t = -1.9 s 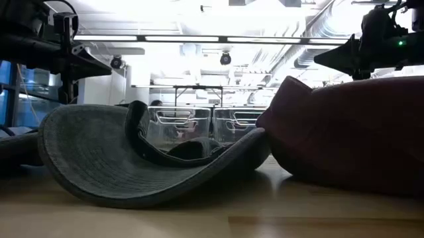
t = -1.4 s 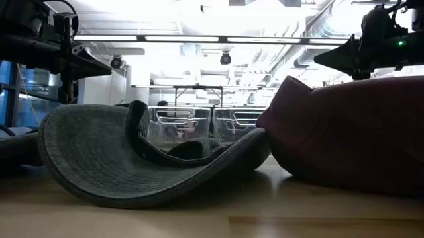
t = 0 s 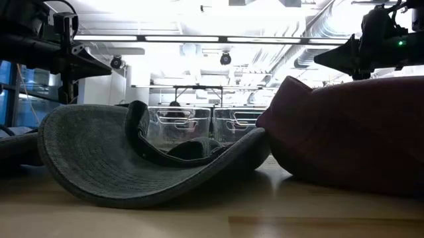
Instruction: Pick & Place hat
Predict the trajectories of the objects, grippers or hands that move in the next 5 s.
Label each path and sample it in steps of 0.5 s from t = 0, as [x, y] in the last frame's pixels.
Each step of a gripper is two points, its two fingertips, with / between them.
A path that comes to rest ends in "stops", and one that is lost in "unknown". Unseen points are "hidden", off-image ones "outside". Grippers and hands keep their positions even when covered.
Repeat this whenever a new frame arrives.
robot's left gripper: [112, 72]/[112, 71] [112, 72]/[112, 71] [112, 72]/[112, 71] [114, 69]/[114, 67] [112, 76]/[113, 66] [99, 64]/[104, 43] [92, 70]/[100, 51] [85, 88]/[94, 73] [41, 110]/[53, 104] [28, 122]/[37, 117] [21, 138]/[28, 128]

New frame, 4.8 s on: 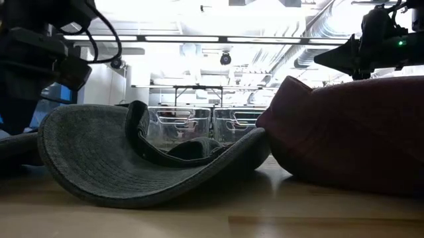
black baseball cap: [30, 144] [30, 144] [30, 144] [30, 144] [30, 144] [30, 144] [30, 143] [30, 143] [30, 141] [33, 127] [43, 111]
robot's left gripper: [18, 137]/[25, 128] [12, 149]/[21, 135] outside/[3, 143] outside/[1, 146] outside outside outside outside outside [6, 106]/[6, 106] [37, 72]/[37, 72]

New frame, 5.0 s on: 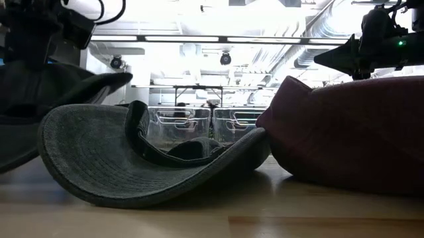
black baseball cap: [43, 111] [50, 86] [56, 66] [63, 64] [87, 43] [140, 15] [161, 17] [173, 56] [174, 73] [169, 85] [175, 98]
robot's left gripper: [37, 72]/[37, 72] [42, 31]/[42, 31] [61, 5]/[61, 5] [63, 9]/[63, 9] outside outside outside [168, 27]/[168, 27] [175, 42]/[175, 42] [172, 50]/[172, 50] [178, 70]/[178, 70]

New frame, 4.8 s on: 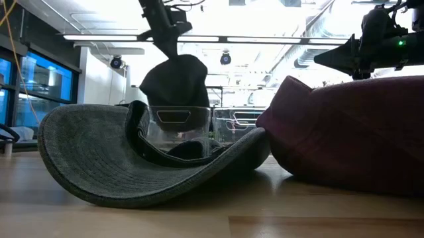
black baseball cap: [175, 94] [176, 105] [177, 108] [173, 110] [169, 112] [166, 114] stops
clear plastic bin: [178, 130] [178, 130] [178, 130] [173, 130] [169, 129] [166, 128] stops
robot's left gripper: [176, 62]/[176, 62] [179, 72]/[179, 72] [176, 77]/[176, 77] [172, 97]/[172, 97] [160, 95]/[160, 95] [154, 94]/[154, 94] [155, 85]/[159, 84] [165, 42]/[174, 32] [164, 20]/[171, 4] outside [184, 5]/outside

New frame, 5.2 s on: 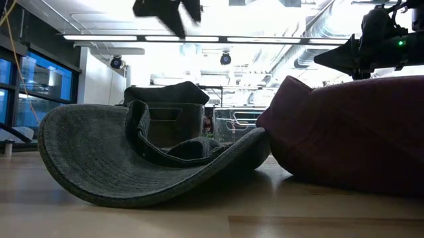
grey denim baseball cap: [151, 155] [151, 155] [151, 155] [151, 155] [151, 155] [151, 155] [152, 155] [151, 153] [136, 143] [121, 134] [131, 119]
robot's left gripper: [183, 40]/[196, 25] [166, 105]/[180, 101] [157, 118]/[174, 112] [137, 120]/[157, 116] [131, 132]/[157, 127] [138, 141]/[167, 136] [144, 139]/[153, 138] [151, 143]/[151, 143] [134, 112]/[134, 112] [135, 101]/[135, 101] [145, 80]/[145, 80]

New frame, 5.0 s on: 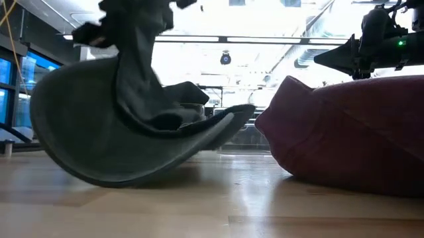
grey denim baseball cap: [131, 119] [138, 89] [145, 79] [152, 70] [160, 63] [170, 38] [178, 5] [171, 6] [167, 20] [165, 42] [166, 47]
robot's left gripper: [145, 80]/[145, 80] [155, 37]/[155, 37] [160, 18]/[160, 18] [161, 17]/[161, 17] [164, 13]/[164, 12] outside outside outside outside [154, 13]/[154, 13] [155, 17]/[155, 17]

